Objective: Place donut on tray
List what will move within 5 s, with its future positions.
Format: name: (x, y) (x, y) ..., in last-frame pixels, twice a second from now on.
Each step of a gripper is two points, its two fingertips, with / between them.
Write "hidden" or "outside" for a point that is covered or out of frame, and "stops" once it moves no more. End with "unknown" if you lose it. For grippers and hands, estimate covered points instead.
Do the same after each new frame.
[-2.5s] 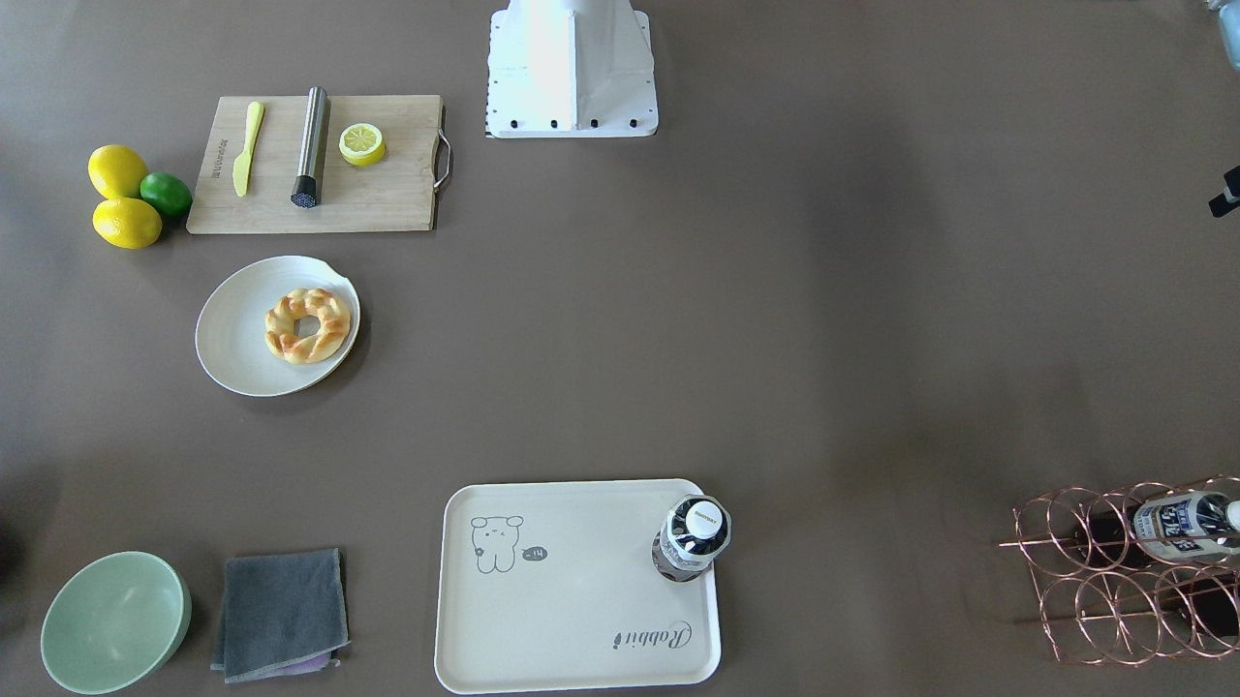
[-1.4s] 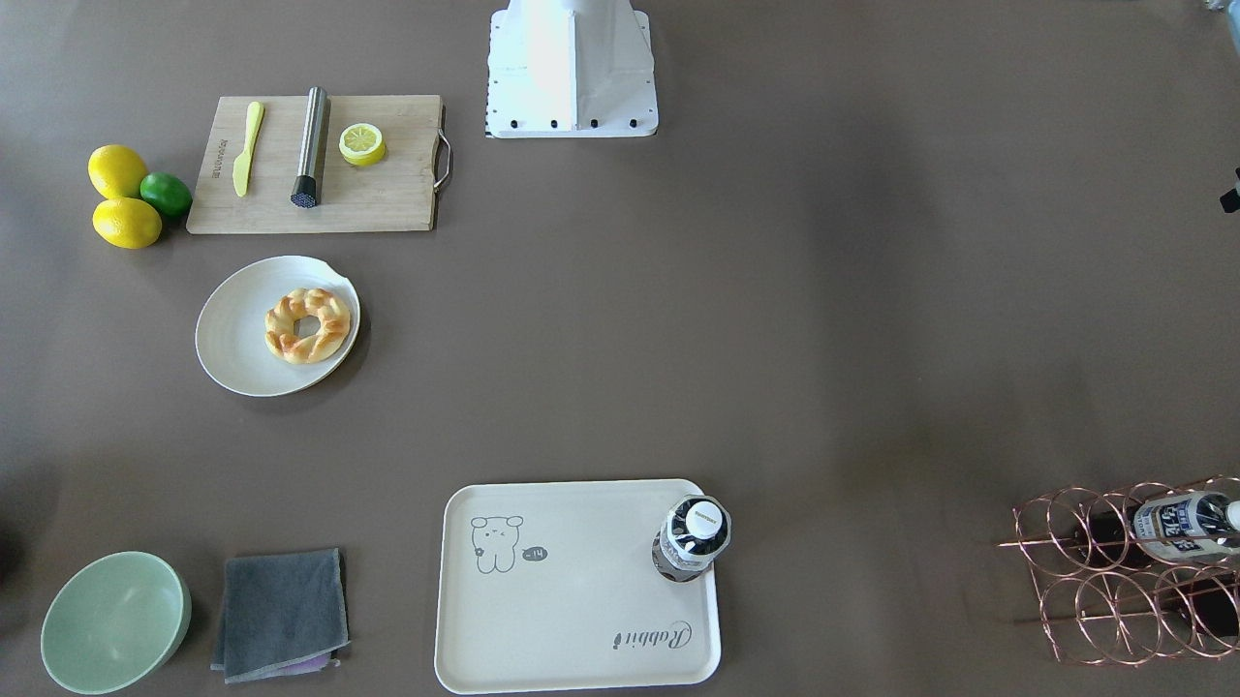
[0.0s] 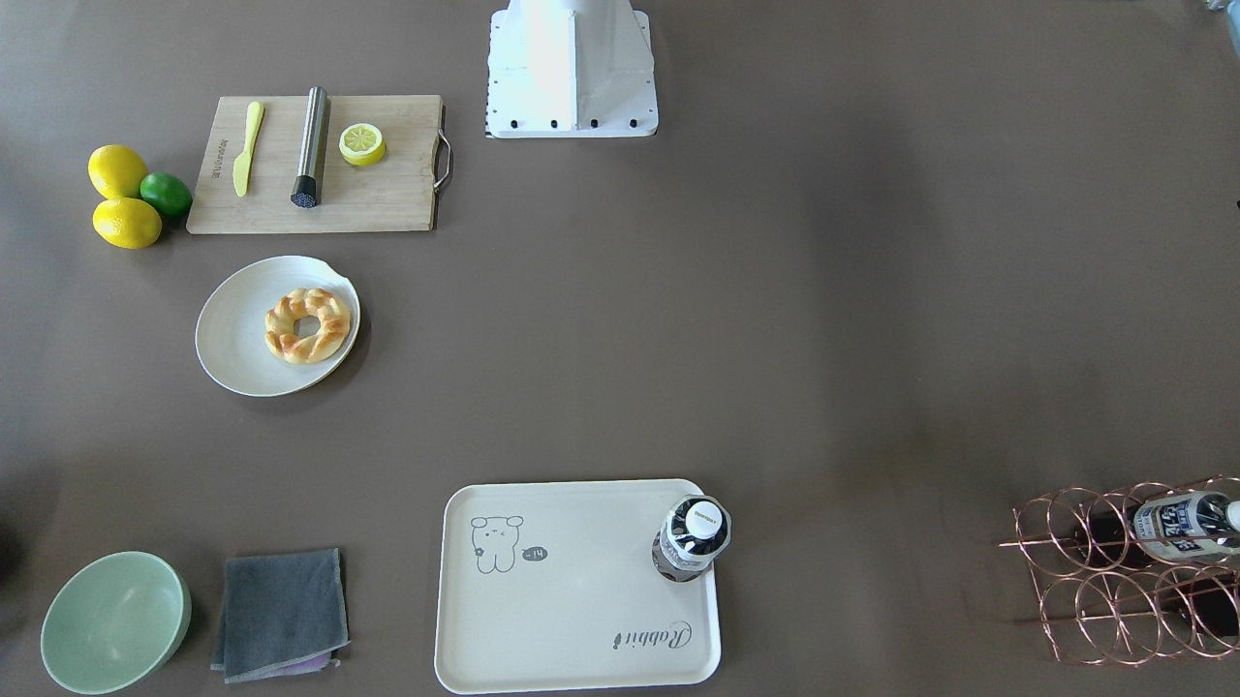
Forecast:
left gripper: outside outside outside outside outside outside outside outside (148, 312)/(161, 342) (193, 293)/(204, 319) (205, 280)/(214, 305)

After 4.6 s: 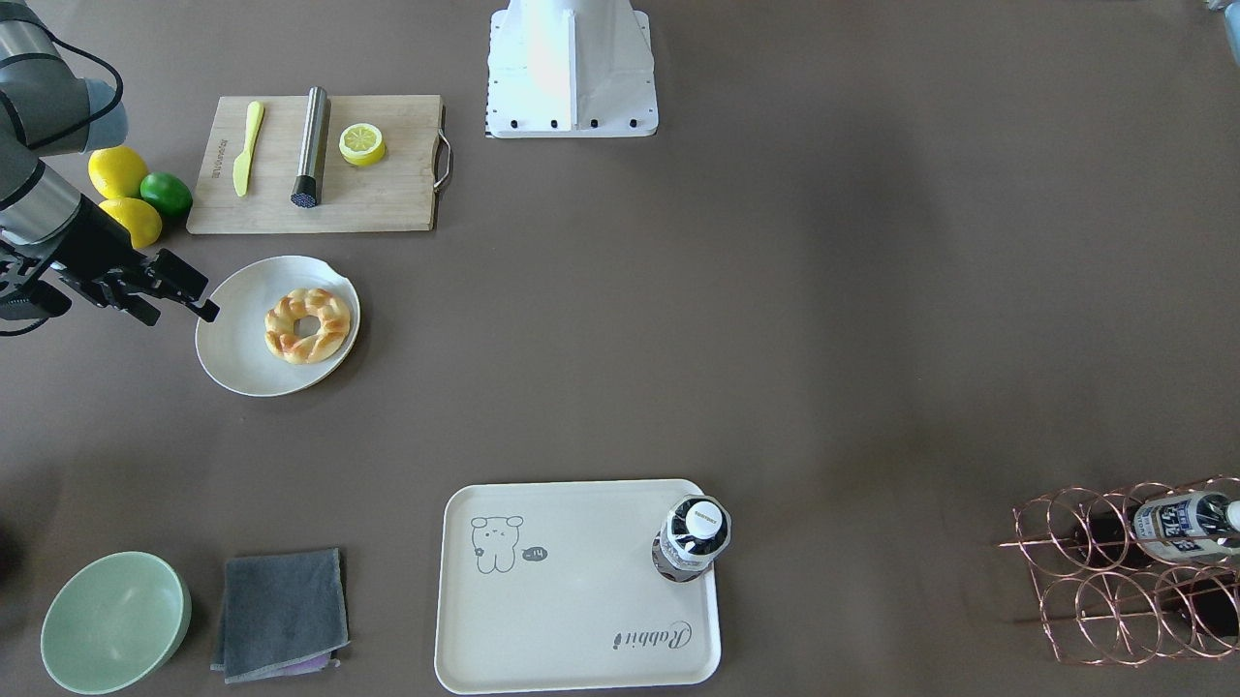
white plate: (277, 325) (277, 325) (277, 325) (278, 325) (292, 320) (290, 312) (325, 389) (374, 497) (434, 535) (496, 563) (557, 592)
golden twisted donut: (306, 325) (306, 325) (306, 325) (308, 325) (322, 320) (323, 312) (358, 389) (407, 497) (465, 535) (523, 565) (582, 594)
left gripper: (203, 288)/(213, 314) (208, 281)/(217, 306) (221, 287)/(228, 310) (232, 293)/(238, 314) (226, 305)/(230, 312) (220, 301)/(224, 305) (253, 367)/(257, 372) (301, 461)/(305, 467) (359, 498)/(363, 503) (419, 526)/(423, 531) (480, 555)/(483, 559)

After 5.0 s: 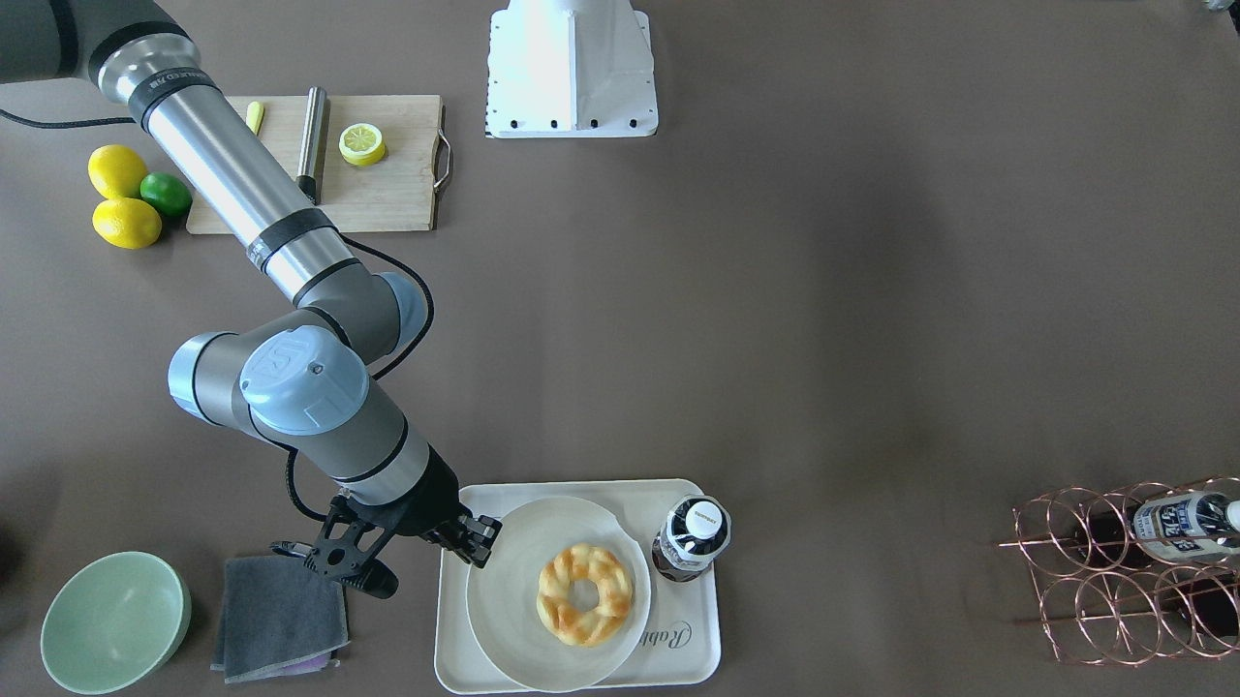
left gripper: (480, 556)/(484, 560) (494, 556)/(489, 571) (397, 525)/(395, 549) (249, 480)/(255, 511) outside outside outside outside outside outside outside

